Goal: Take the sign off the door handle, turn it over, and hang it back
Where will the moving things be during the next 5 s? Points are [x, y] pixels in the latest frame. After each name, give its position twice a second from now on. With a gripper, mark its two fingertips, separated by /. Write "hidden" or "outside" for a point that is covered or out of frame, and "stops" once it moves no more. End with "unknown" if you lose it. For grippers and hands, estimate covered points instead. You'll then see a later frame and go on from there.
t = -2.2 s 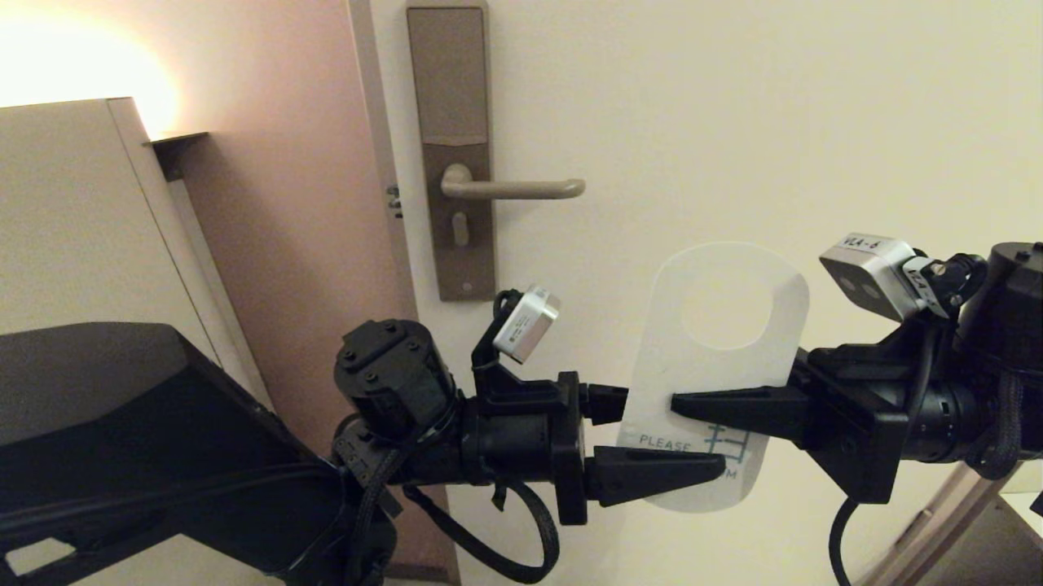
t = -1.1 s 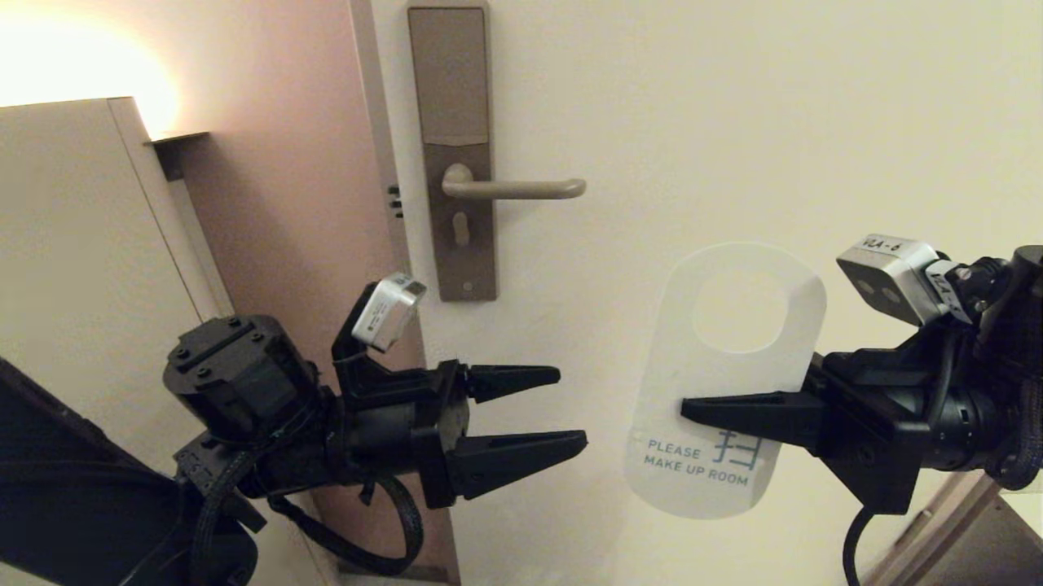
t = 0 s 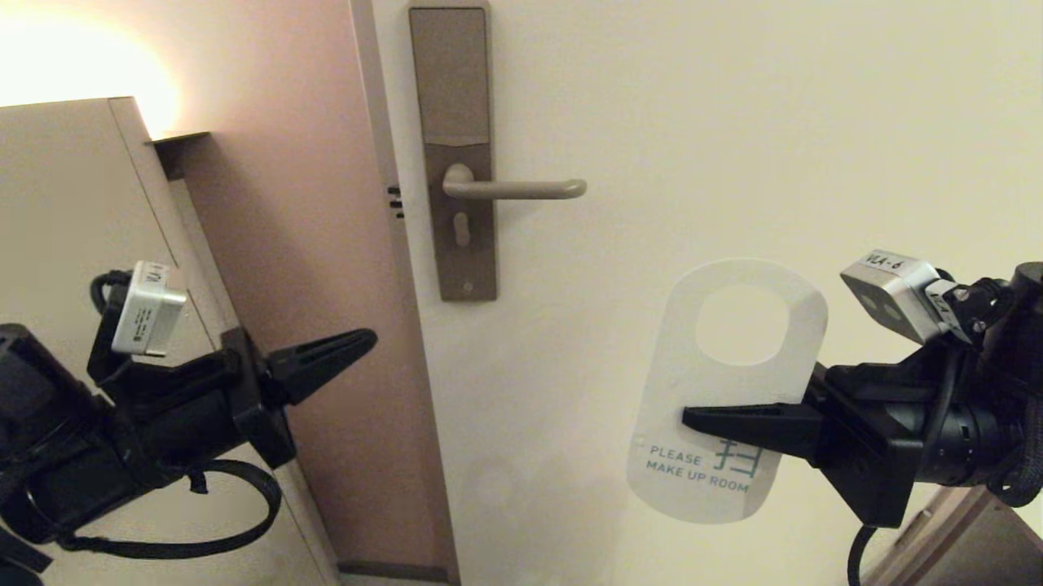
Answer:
double-sided door hanger sign: [727, 391] [728, 385] [726, 370] [735, 359] [732, 347] [731, 336] [720, 316] [679, 282] [653, 269] [640, 244] [629, 234]
robot's left gripper: [373, 344]/[374, 345] [199, 411]/[201, 412] [109, 466]/[112, 466] outside outside stops
robot's right gripper: [684, 412]/[683, 410] [685, 407]/[684, 404] [684, 388]/[684, 386] [693, 379]/[692, 377] [691, 363]/[691, 361] [692, 350]/[692, 348] [683, 329]/[683, 327] [648, 290]/[649, 290] [629, 277]/[630, 276] [618, 257]/[620, 257] [604, 241]/[606, 240]

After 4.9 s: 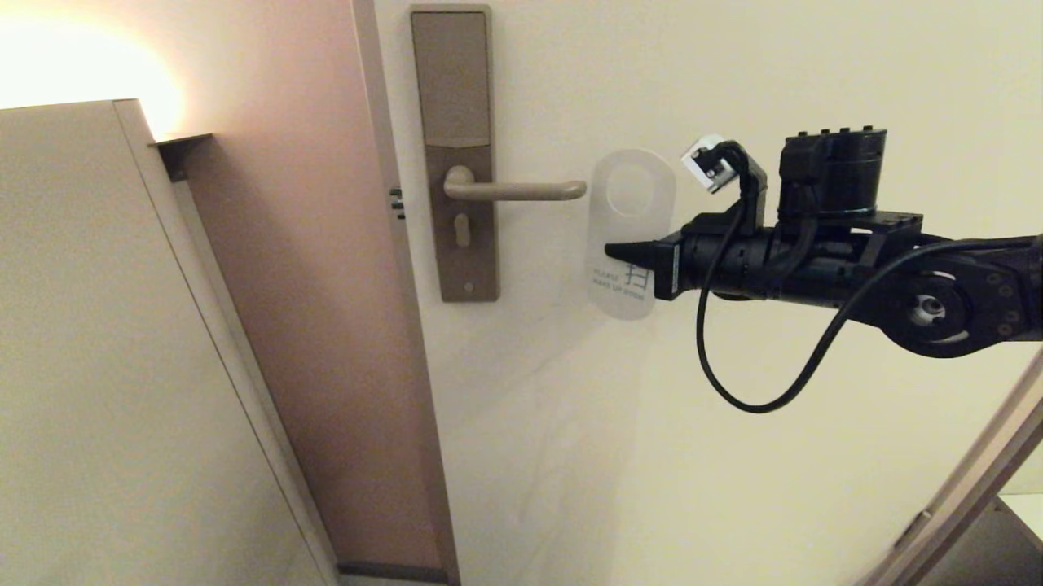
double-sided door hanger sign: [631, 234] [623, 234] [631, 240] [648, 245] [629, 241] [607, 239] [596, 230] [577, 235] [558, 240] [539, 245] [530, 249]
robot's right gripper: [608, 244]/[609, 243] [600, 243]/[601, 243] [619, 248]/[621, 247] [639, 256]/[641, 255] [615, 248]/[617, 248] [597, 248]/[599, 247] [587, 239]/[589, 239] [569, 243]/[571, 243] [547, 246]/[549, 246] [528, 257]/[530, 256] [514, 267]/[517, 266]

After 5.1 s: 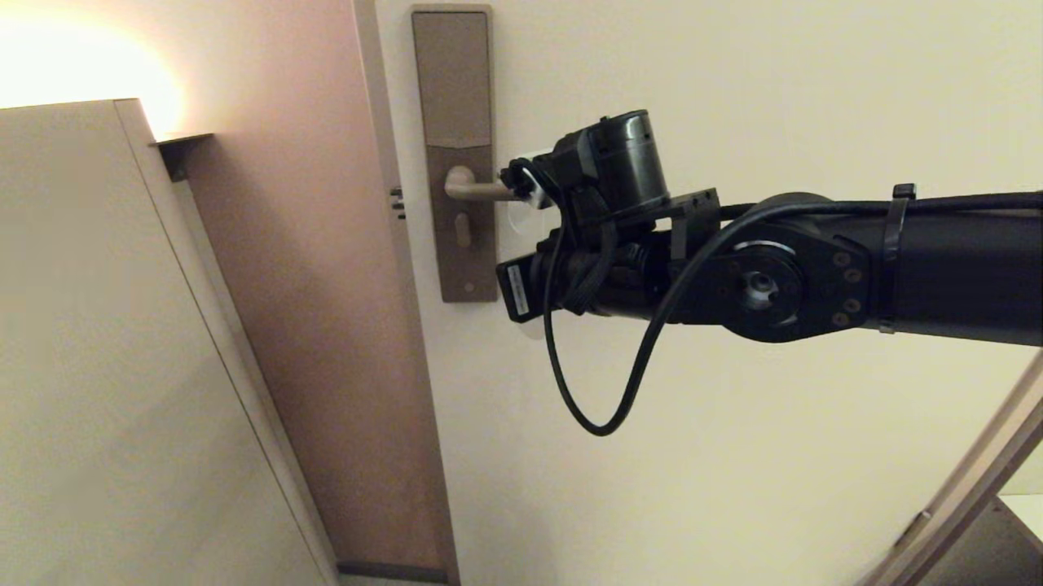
double-sided door hanger sign: [528, 251] [524, 249] [523, 249] [523, 249] [523, 249] [525, 249] [523, 249] [510, 246] [495, 242] [475, 241] [461, 239]
robot's right gripper: [512, 269]/[514, 268] [483, 280]/[530, 264] [480, 288]/[550, 263] [513, 300]/[592, 270] [532, 294]/[616, 264] [552, 283]/[589, 270] [550, 270]/[551, 269] [519, 265]/[521, 264] [487, 258]/[489, 257] [460, 242]/[462, 242] [461, 258]/[462, 257]

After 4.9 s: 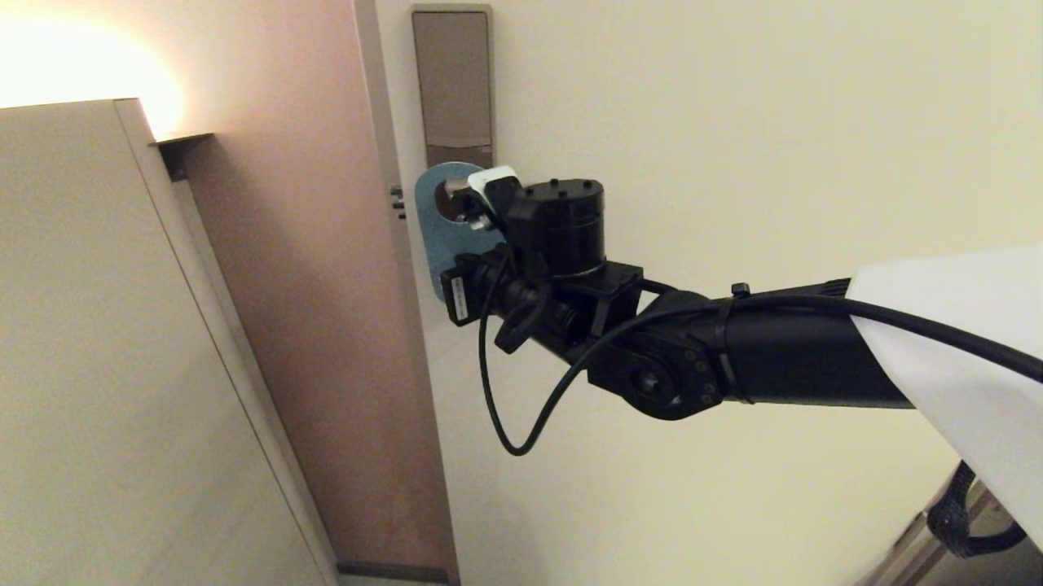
robot's right gripper: [460, 253]/[462, 252] [462, 260]/[464, 259] [508, 273]/[509, 272] [685, 285]/[687, 284] [877, 359]/[879, 359] [967, 419]/[969, 418] [1010, 509]/[1013, 508] outside outside outside outside

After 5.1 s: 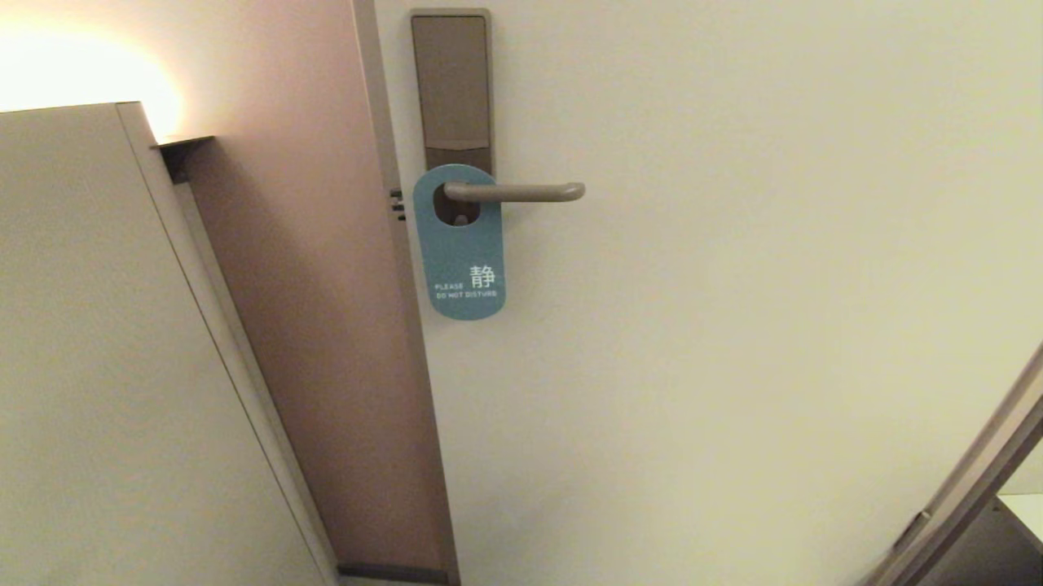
robot's left gripper: outside outside outside outside outside [75, 361]/[78, 361] [188, 341]/[190, 342] [268, 286]/[270, 287] [348, 289]/[350, 289] [368, 311]/[369, 312] [379, 321]/[381, 323]

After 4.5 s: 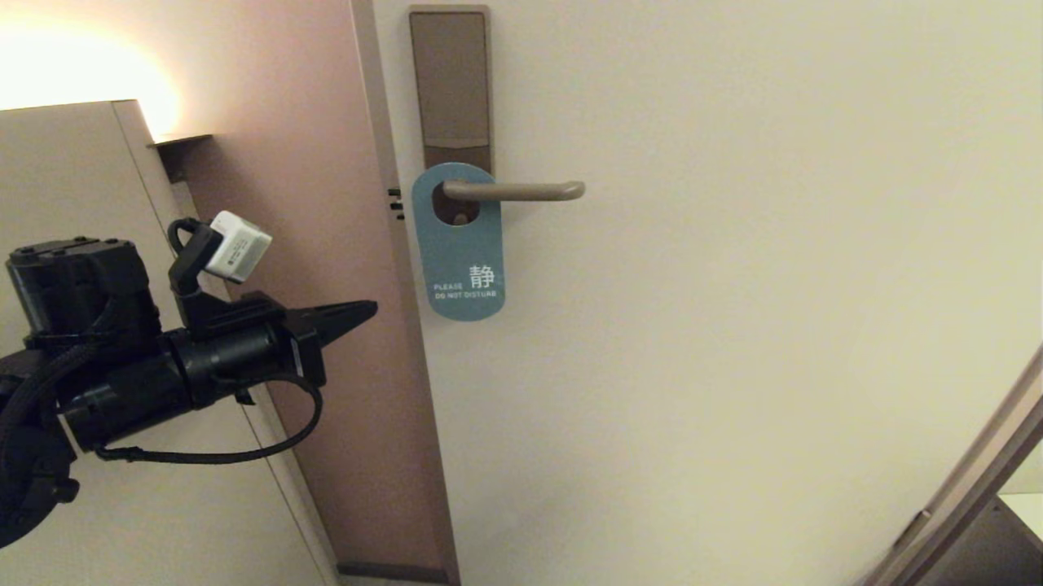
robot's left gripper: [368, 312]/[370, 313] [379, 321]/[382, 324] [369, 315]/[402, 337] [384, 305]/[417, 335] [384, 287]/[408, 320] [388, 287]/[412, 320] [384, 277]/[410, 308] [400, 241]/[428, 264] [407, 245]/[435, 269] stops

